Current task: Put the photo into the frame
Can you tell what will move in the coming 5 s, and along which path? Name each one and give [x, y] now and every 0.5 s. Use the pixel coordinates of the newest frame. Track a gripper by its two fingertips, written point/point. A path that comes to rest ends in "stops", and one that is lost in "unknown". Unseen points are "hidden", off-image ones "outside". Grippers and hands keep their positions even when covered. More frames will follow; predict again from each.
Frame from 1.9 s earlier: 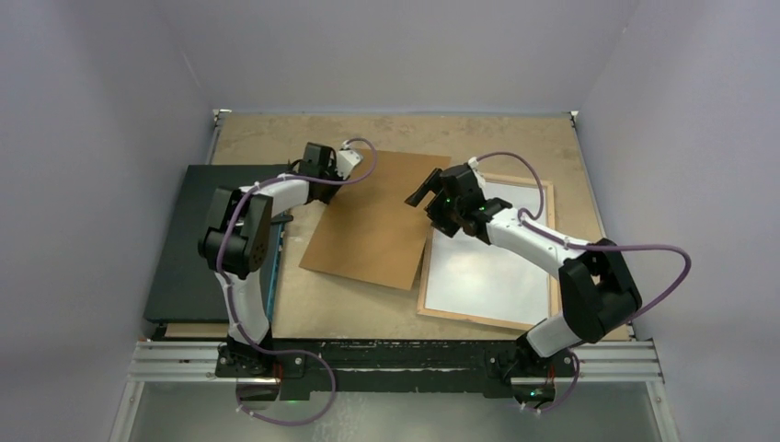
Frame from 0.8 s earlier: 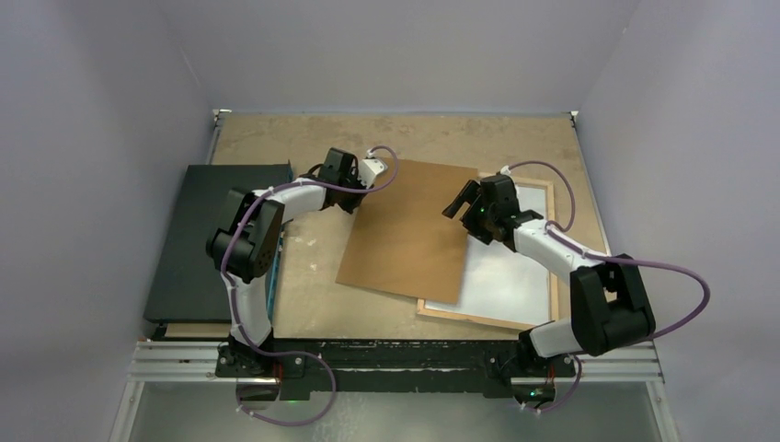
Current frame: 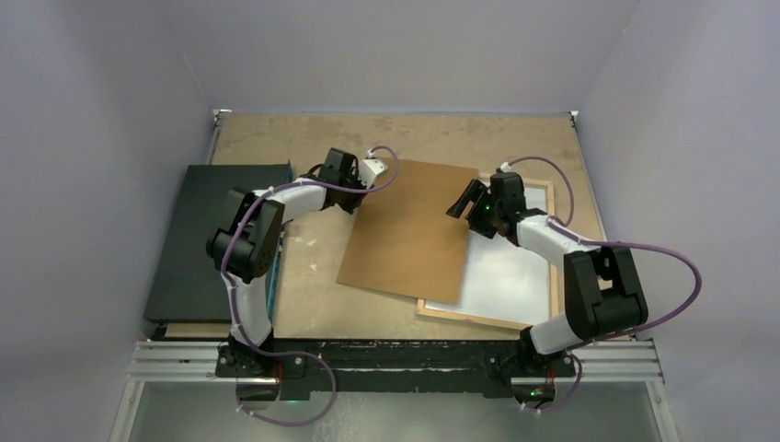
brown backing board: [409, 228] [408, 228] [403, 220] [409, 221] [400, 175] [390, 159] [381, 163] [373, 179] [364, 178] [360, 180] [362, 184]
robot's left gripper: [357, 206]/[360, 209] [357, 207]/[360, 210] [356, 208]/[359, 211] [345, 212]/[357, 224] [348, 191]/[350, 231] [339, 184]/[342, 207] [341, 189]/[342, 194] [343, 200]/[343, 201] [343, 195]/[343, 196] [338, 197]/[338, 199] [338, 199]/[338, 201]
robot's right gripper: [448, 212]/[468, 225] [452, 220]/[463, 227] [440, 205]/[444, 208] [441, 206]/[441, 206] [434, 160]/[434, 160] [429, 155]/[429, 155] [425, 161]/[425, 161] [421, 183]/[422, 187] [396, 192]/[412, 211] [431, 173]/[457, 172] [439, 215]/[457, 184]

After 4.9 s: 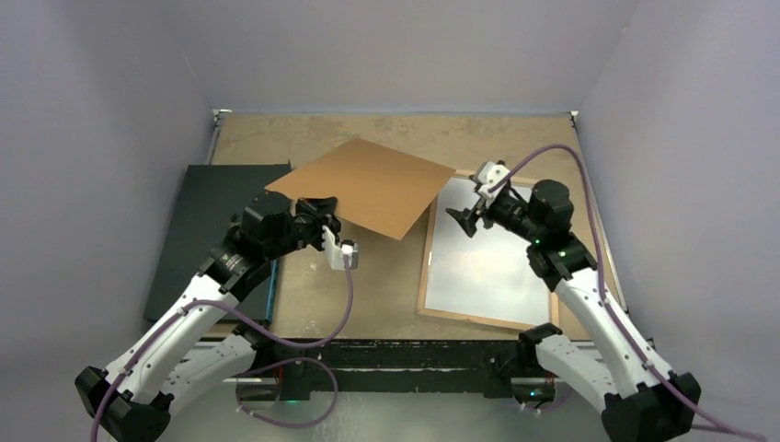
brown backing board: [362, 184] [362, 184] [361, 163] [361, 141] [385, 149] [424, 168] [475, 191] [498, 214] [493, 227] stops
robot's left gripper: [338, 199]/[338, 201] [338, 198]/[338, 199] [335, 191]/[335, 192] [311, 125]/[332, 155] [295, 123]/[330, 158] [303, 156]/[328, 183] [330, 180]/[348, 203] [363, 202]/[376, 222] stops
robot's right gripper: [446, 208]/[467, 178] [414, 223]/[423, 193] [412, 189]/[412, 189] [401, 177]/[401, 177] [421, 140]/[421, 140] [458, 130]/[458, 130] [527, 145]/[527, 145] [540, 166]/[540, 166] [533, 185]/[533, 185] stops

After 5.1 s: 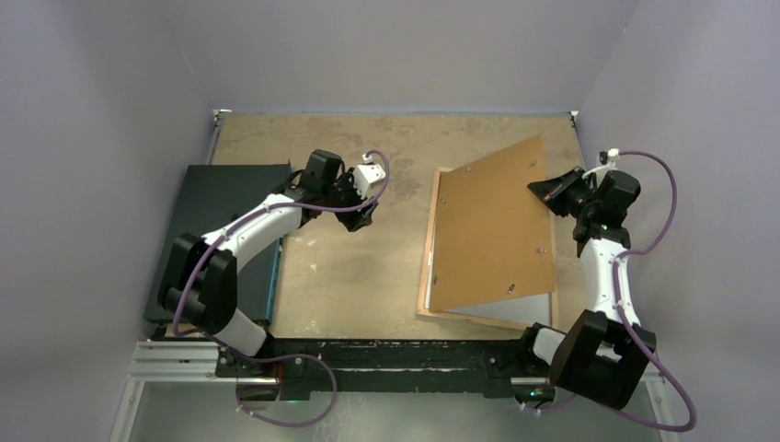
brown backing board: [489, 228] [489, 228] [486, 231] [479, 234] [451, 233] [429, 236] [423, 234] stops
wooden picture frame: [490, 250] [490, 250] [486, 249] [480, 249] [452, 244] [428, 242] [422, 239] stops
robot's left gripper: [361, 204]/[371, 222] [360, 208]/[370, 225] [361, 215]/[371, 231] [365, 225]/[375, 241] [344, 224]/[356, 238] [334, 218]/[347, 232] [333, 216]/[346, 229] [333, 217]/[345, 230] [343, 231]/[354, 242] [346, 250]/[354, 258] [353, 254]/[359, 260]
robot's right gripper: [531, 184]/[531, 184] [532, 184]/[532, 184] [531, 190]/[531, 190] [526, 199]/[526, 199] [493, 197]/[493, 197] [458, 201]/[473, 211] [441, 205]/[472, 213] [450, 200]/[482, 206] [412, 217]/[427, 219] [375, 273]/[380, 272] [371, 284]/[375, 283]

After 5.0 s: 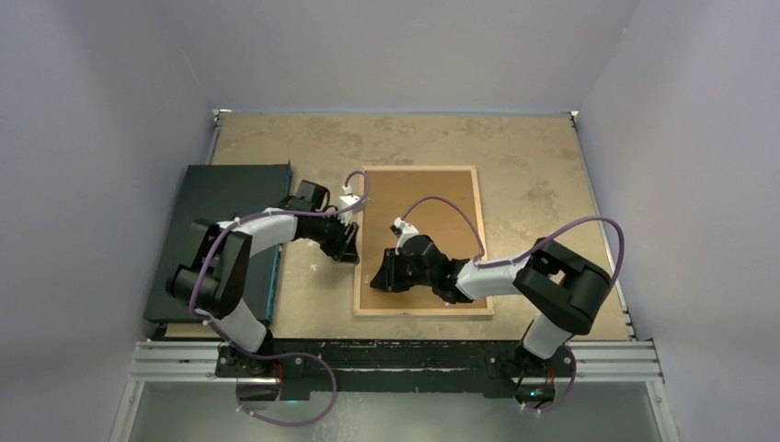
robot's left gripper: [352, 254]/[359, 260] [356, 255]/[360, 259] [357, 255]/[360, 258] [357, 255]/[359, 257] [354, 250]/[356, 252] [353, 252]/[355, 253] [354, 252]/[355, 253] [353, 253]/[354, 254] [347, 201]/[355, 206] [354, 213]/[358, 215] [356, 218]/[358, 219]
robot's right gripper: [371, 284]/[375, 283] [368, 282]/[369, 281] [365, 278]/[365, 278] [362, 277]/[362, 277] [366, 265]/[371, 264] [368, 282]/[370, 281] [363, 275]/[363, 274] [362, 272]/[364, 271] [390, 213]/[404, 212] [373, 187]/[386, 185] [366, 199]/[376, 196]

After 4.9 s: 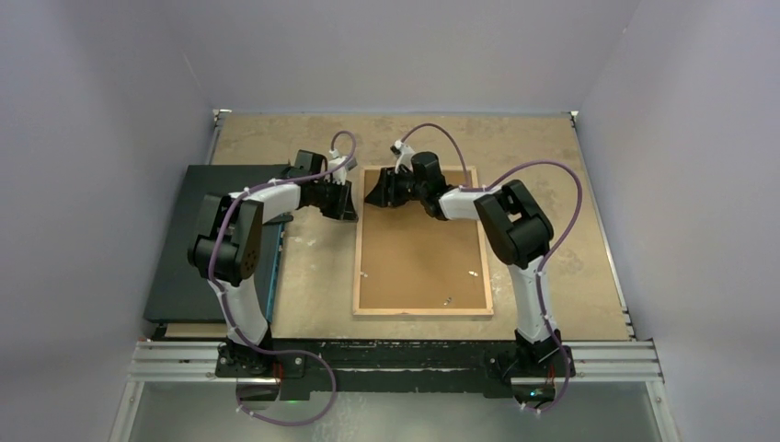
brown backing board: [422, 238] [422, 238] [422, 238] [422, 238] [422, 238] [422, 238] [422, 238] [422, 238] [424, 238] [438, 237] [430, 238]
wooden picture frame: [422, 239] [422, 239] [422, 239] [422, 239] [422, 239] [422, 239] [422, 239] [422, 239] [424, 239] [438, 237] [430, 238]
robot's left gripper: [355, 218]/[358, 219] [356, 218]/[358, 219] [356, 218]/[358, 219] [357, 218]/[358, 219] [357, 218]/[358, 219] [357, 218]/[358, 219] [356, 218]/[357, 219] [345, 226]/[347, 227] [354, 248]/[355, 249] [381, 267]/[382, 269] [399, 282]/[402, 290]
robot's right gripper: [367, 199]/[377, 197] [366, 199]/[374, 196] [365, 200]/[372, 198] [364, 204]/[370, 202] [363, 202]/[368, 200] [361, 200]/[366, 198] [360, 206]/[367, 205] [434, 148]/[459, 158] [457, 174]/[482, 188] [424, 152]/[448, 163] [382, 158]/[405, 164]

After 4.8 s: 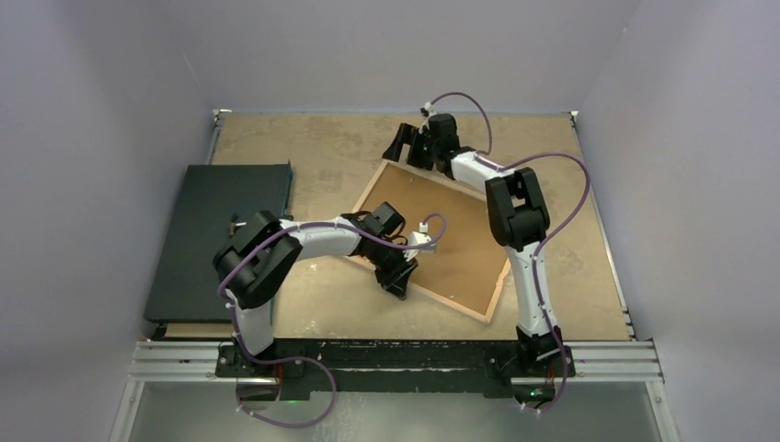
robot's left gripper: [403, 291]/[405, 296] [362, 207]/[367, 214] [338, 213]/[341, 214] [341, 223]/[343, 224] [341, 223]/[344, 224] [342, 223]/[344, 224] [342, 223]/[344, 224] [343, 223]/[345, 224] [339, 223]/[341, 224] [335, 234]/[337, 236] [340, 245]/[342, 247]
robot's right gripper: [383, 158]/[406, 164] [405, 146]/[430, 154] [383, 211]/[402, 215] [358, 225]/[373, 230] [350, 218]/[363, 223] [350, 216]/[362, 221] [347, 214]/[358, 218] [345, 215]/[354, 219] [368, 174]/[389, 184] [509, 194]/[530, 220] [503, 201]/[524, 226]

